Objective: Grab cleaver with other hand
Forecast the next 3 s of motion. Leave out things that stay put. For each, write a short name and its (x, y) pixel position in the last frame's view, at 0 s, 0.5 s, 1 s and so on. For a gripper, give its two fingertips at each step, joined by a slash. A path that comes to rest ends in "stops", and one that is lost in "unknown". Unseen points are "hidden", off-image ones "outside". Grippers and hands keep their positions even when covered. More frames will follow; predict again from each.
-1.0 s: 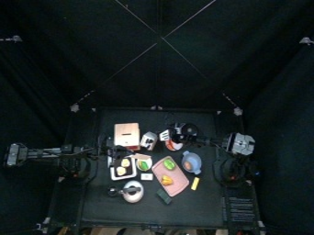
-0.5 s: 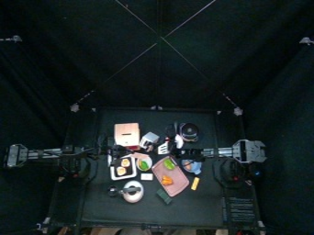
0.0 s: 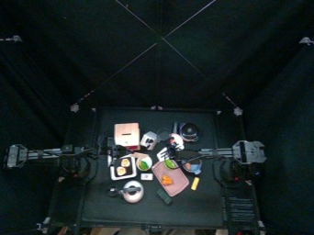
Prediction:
wooden toy cleaver: (138, 156) (140, 158) (142, 160) (144, 162) (147, 162) stops
white slotted spatula: (165, 154) (167, 158) (168, 163) (169, 166) (171, 168) (175, 167) (175, 168)
left gripper: (133, 155)/(133, 153) (135, 157)/(136, 154) (137, 159)/(138, 156) (139, 160)/(140, 157) (141, 160)/(142, 158) stops
right gripper: (169, 155)/(167, 151) (169, 158)/(168, 154) (170, 162)/(168, 158) (170, 164)/(169, 160) (172, 165)/(171, 161) (176, 165)/(174, 161) (176, 165)/(174, 161)

